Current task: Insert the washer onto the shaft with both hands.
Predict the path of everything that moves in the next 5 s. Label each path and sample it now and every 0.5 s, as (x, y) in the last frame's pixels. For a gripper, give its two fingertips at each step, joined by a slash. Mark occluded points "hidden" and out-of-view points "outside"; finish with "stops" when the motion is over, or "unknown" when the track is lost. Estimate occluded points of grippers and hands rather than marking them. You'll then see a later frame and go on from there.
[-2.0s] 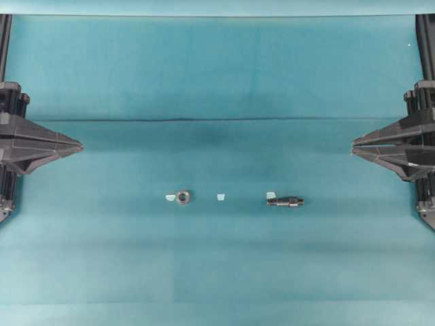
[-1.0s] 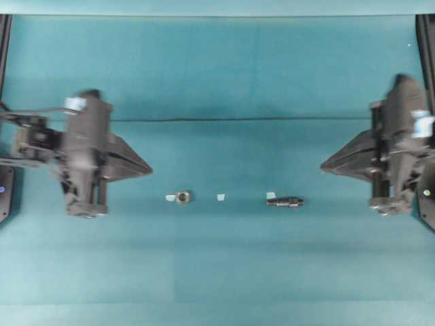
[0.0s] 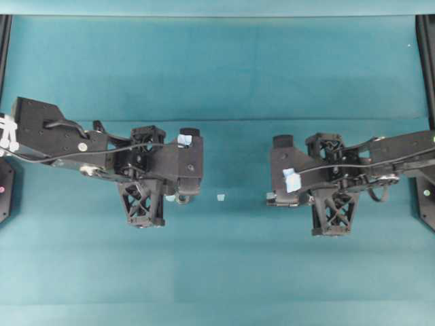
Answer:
robot's left gripper: (180, 187)/(180, 188) (180, 191)/(180, 192) (180, 175)/(180, 215) (183, 181)/(182, 219) (191, 178)/(190, 215) (185, 179)/(184, 215) (187, 179)/(187, 216) (189, 179)/(189, 215) (189, 179)/(189, 215) (189, 181)/(189, 214) (191, 191)/(191, 207)
robot's right gripper: (296, 196)/(296, 196) (295, 198)/(294, 194) (294, 218)/(290, 172) (294, 218)/(290, 175) (291, 220)/(288, 177) (289, 221)/(286, 178) (291, 222)/(288, 179) (292, 222)/(289, 180) (291, 221)/(288, 180) (292, 218)/(290, 183) (291, 205)/(290, 192)

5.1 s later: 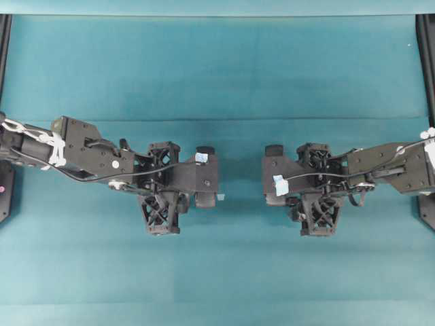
metal washer: (183, 197) (183, 197) (183, 197) (183, 197) hidden hidden (194, 189) (203, 187) (212, 187) (226, 189) (232, 194)
dark metal shaft: (285, 202) (284, 201) (283, 200) (283, 199) (281, 198) (279, 197) (277, 195) (274, 196) (268, 195) (264, 194) (261, 198)
robot's left gripper: (191, 191)/(191, 207) (190, 192)/(190, 208) (190, 194)/(190, 210) (191, 194)/(190, 210) (190, 193)/(189, 209) (198, 185)/(197, 202) (200, 179)/(199, 197) (208, 177)/(208, 195) (214, 176)/(214, 194) (231, 178)/(231, 197) (236, 183)/(236, 201)
robot's right gripper: (291, 204)/(290, 192) (292, 200)/(292, 194) (293, 201)/(293, 197) (293, 202)/(293, 198) (292, 202)/(291, 197) (283, 197)/(283, 192) (282, 196)/(282, 192) (279, 198)/(279, 193) (272, 196)/(272, 192) (269, 198)/(269, 193) (266, 201)/(266, 197)

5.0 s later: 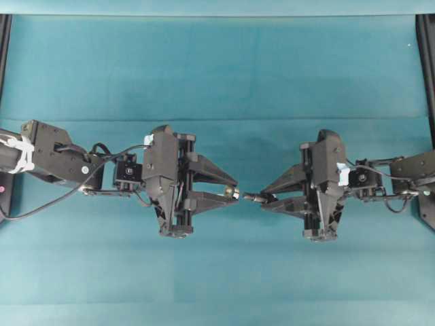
metal washer: (232, 194) (233, 196) (235, 198) (237, 199) (240, 201) (245, 203) stops
dark metal shaft: (261, 198) (256, 200) (255, 201) (253, 201) (251, 202) (250, 203) (248, 204) stops
robot's left gripper: (236, 183)/(236, 201) (238, 188)/(237, 206) (239, 189)/(239, 207) (241, 189)/(240, 207) (244, 190)/(244, 208) (251, 194)/(251, 212) (250, 196)/(250, 213) (259, 195)/(259, 199) (257, 196)/(257, 196) (230, 194)/(230, 194) (191, 195)/(191, 196)
robot's right gripper: (266, 201)/(266, 196) (261, 203)/(261, 199) (261, 204)/(261, 200) (258, 205)/(258, 200) (256, 204)/(256, 200) (255, 206)/(255, 202) (255, 206)/(255, 201) (252, 208)/(252, 204) stops

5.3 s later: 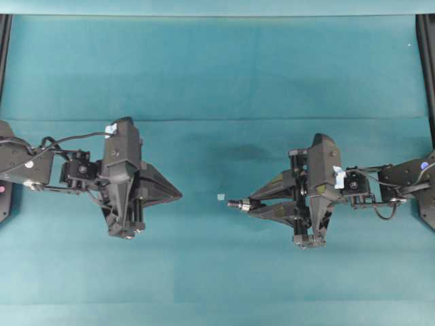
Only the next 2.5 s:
robot's left gripper: (180, 194)/(180, 196) (179, 193)/(179, 197) (179, 193)/(179, 197) (180, 188)/(179, 202) (180, 179)/(178, 210) (180, 179)/(178, 211)

